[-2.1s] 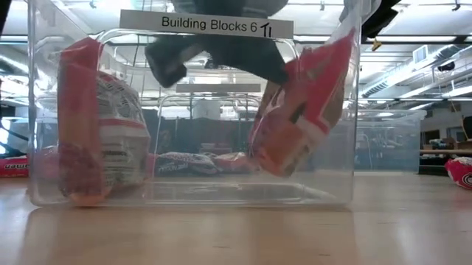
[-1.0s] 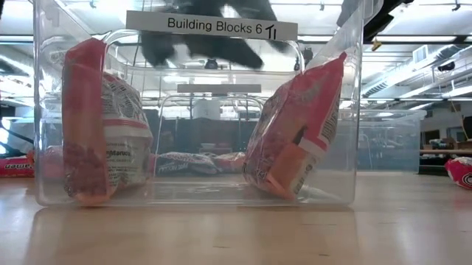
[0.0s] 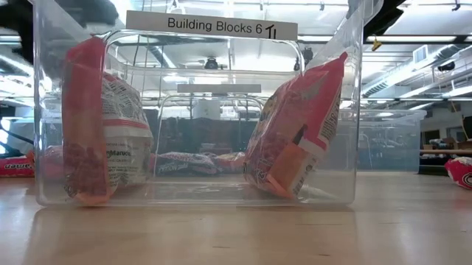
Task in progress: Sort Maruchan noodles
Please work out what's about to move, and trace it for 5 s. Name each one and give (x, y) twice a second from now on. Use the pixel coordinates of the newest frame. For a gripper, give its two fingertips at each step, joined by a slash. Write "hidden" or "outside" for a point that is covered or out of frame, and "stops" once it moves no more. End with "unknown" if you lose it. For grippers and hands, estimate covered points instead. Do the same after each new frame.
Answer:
clear bin labeled Building Blocks 6: (201, 93) (197, 92) (193, 91) (194, 92) (194, 92) (194, 92) (194, 92) (194, 92) (194, 92) (200, 88) (208, 84)
red-orange ramen packet: (294, 130) (294, 129) (296, 126) (297, 127) (297, 127) (297, 127) (297, 127) (297, 127) (297, 127) (296, 123) (294, 118)
red-orange ramen packet: (103, 126) (100, 126) (96, 125) (97, 125) (97, 125) (97, 125) (97, 125) (97, 125) (97, 125) (108, 122) (122, 118)
red-orange ramen packet: (65, 163) (65, 163) (65, 163) (65, 163) (65, 163) (58, 148) (42, 112) (100, 15) (176, 12) (213, 32) (239, 57)
robot's left gripper: (98, 104)/(86, 106) (123, 134)/(109, 146) (117, 138)/(106, 149) (119, 100)/(110, 108) (120, 138)/(111, 152) (110, 165)/(103, 178) (79, 127)/(78, 128) (118, 3)/(119, 2) outside (233, 31)/(235, 29) (254, 51)/(255, 49)
robot's right gripper: (351, 35)/(345, 47) (353, 37)/(346, 49) (358, 38)/(351, 51) (365, 36)/(357, 49) (366, 35)/(358, 48) (371, 34)/(363, 48) (388, 27)/(376, 44) outside/(430, 14) outside outside outside

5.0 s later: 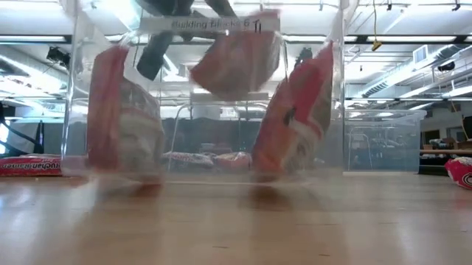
clear bin labeled Building Blocks 6: (208, 84) (206, 99) stops
red-orange ramen packet: (294, 118) (296, 131) stops
red-orange ramen packet: (122, 118) (123, 131) stops
red-orange ramen packet: (239, 57) (238, 61) (226, 117) (227, 143) stops
robot's left gripper: (254, 51)/(255, 49) (256, 52)/(257, 50) (248, 84)/(257, 75) (245, 69)/(263, 49) outside outside (116, 22)/(119, 12) (204, 48)/(209, 41) (215, 105)/(224, 99) (208, 130)/(224, 121) (210, 158)/(226, 152)
robot's right gripper: outside outside outside outside outside outside outside (372, 9)/(364, 20) (351, 36)/(346, 42) (358, 36)/(353, 47) (345, 54)/(341, 66)

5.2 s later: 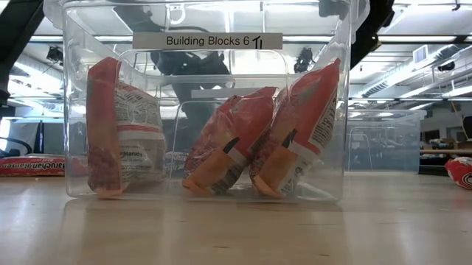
red-orange ramen packet: hidden hidden hidden (220, 129) (204, 134) (176, 149) (183, 155) (187, 157) (191, 159) (199, 136) (212, 42)
robot's left gripper: (210, 157)/(226, 152) (218, 169)/(231, 163) (237, 168)/(238, 167) (236, 129)/(236, 128) (206, 126)/(206, 126) (158, 133)/(159, 131) (179, 134)/(193, 123) (184, 158)/(202, 149) (189, 172)/(209, 161) (207, 146)/(208, 145) (210, 38)/(210, 38)
robot's right gripper: (348, 62)/(346, 73) (330, 73)/(332, 84) (332, 70)/(334, 83) (352, 72)/(352, 85) (342, 70)/(343, 83) (332, 69)/(329, 82) (331, 71)/(324, 86) (348, 78)/(335, 92) (358, 80)/(344, 94) (360, 68)/(347, 80) (339, 41)/(328, 51)

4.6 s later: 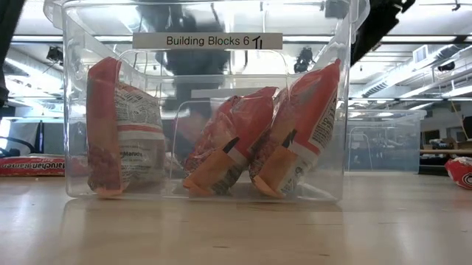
clear bin labeled Building Blocks 6: (206, 99) (206, 99) (206, 99) (205, 98) (201, 92) (209, 88) (203, 101) (206, 100) (220, 99) (224, 99) (226, 99)
red-orange ramen packet: (296, 131) (296, 131) (296, 131) (295, 128) (293, 114) (298, 107) (286, 137) (289, 137) (303, 135) (305, 134) (307, 134)
red-orange ramen packet: (123, 131) (123, 131) (123, 131) (122, 131) (122, 131) (128, 129) (117, 130) (119, 130) (133, 132) (136, 132) (138, 132)
red-orange ramen packet: (228, 143) (228, 143) (228, 143) (227, 141) (228, 131) (242, 125) (231, 144) (233, 144) (241, 144) (244, 144) (246, 144)
red-orange ramen packet: (201, 130) (215, 21) (204, 17) (172, 42) (165, 93) (185, 116) (175, 127) (176, 127) (183, 127) (186, 128) (188, 128)
robot's left gripper: (209, 122)/(210, 121) (213, 19)/(212, 19) (207, 7)/(206, 8) (196, 44)/(195, 45) (173, 100)/(170, 102) (193, 73)/(179, 84) (178, 27)/(163, 33) (48, 53)/(30, 47) (133, 96)/(124, 95) (119, 116)/(121, 114) (115, 158)/(129, 153)
robot's right gripper: (355, 59)/(343, 71) (336, 36)/(325, 46) (309, 24)/(310, 33) (306, 15)/(310, 30) (305, 8)/(309, 25) (303, 6)/(308, 24) (304, 15)/(303, 36) (310, 70)/(300, 84) (327, 37)/(318, 60) (310, 38)/(316, 57) (282, 46)/(282, 65)

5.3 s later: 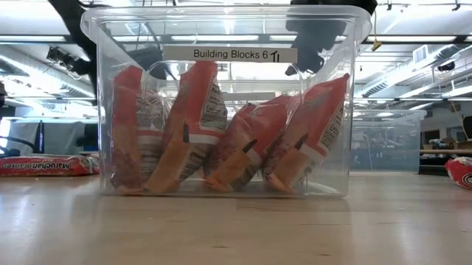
black and red noodle packet: hidden hidden hidden hidden hidden hidden hidden hidden (330, 82) (371, 107) (369, 133)
robot's left gripper: (136, 177)/(150, 173) (180, 135)/(192, 130) (173, 170)/(188, 164) (266, 121)/(272, 111) (231, 74)/(236, 66) (175, 44)/(181, 39) (157, 29)/(162, 24) (158, 28)/(163, 23) (161, 22)/(166, 17) (162, 21)/(167, 16) (161, 25)/(165, 19)
robot's right gripper: (289, 56)/(288, 72) (301, 71)/(298, 84) (309, 85)/(304, 95) (308, 88)/(303, 96) (270, 115)/(270, 122) (248, 156)/(250, 160) (254, 170)/(257, 172) (253, 125)/(253, 125) (334, 71)/(334, 71) (370, 101)/(370, 101) (371, 125)/(371, 125)

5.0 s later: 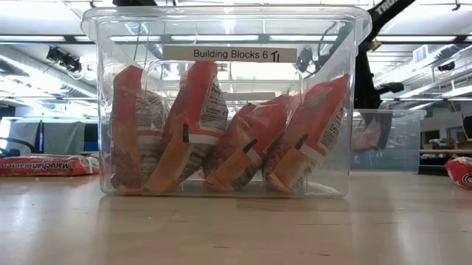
black and red noodle packet: (369, 133) (370, 134) (359, 130) (336, 147) (341, 151) (347, 155) stops
clear plastic bin: (372, 141) (372, 141) (372, 141) (363, 141) (361, 141) stops
clear plastic bin: hidden hidden (470, 18) (470, 18) (467, 27) (465, 36) (463, 43) (462, 49) stops
robot's left gripper: (161, 25)/(165, 19) (160, 27)/(164, 22) (159, 28)/(164, 23) (159, 29)/(163, 23) (158, 31)/(162, 26) (160, 45)/(164, 39) (160, 45)/(164, 38) (160, 45)/(165, 38) (160, 46)/(165, 39) (161, 45)/(166, 39) (177, 22)/(180, 15)
robot's right gripper: (371, 125)/(371, 125) (372, 123)/(373, 123) (359, 120)/(359, 120) (330, 127)/(330, 127) (323, 118)/(326, 119) (321, 126)/(329, 128) (343, 134)/(355, 134) (341, 112)/(353, 112) (333, 121)/(347, 120) (322, 105)/(338, 107) (384, 2)/(378, 33)

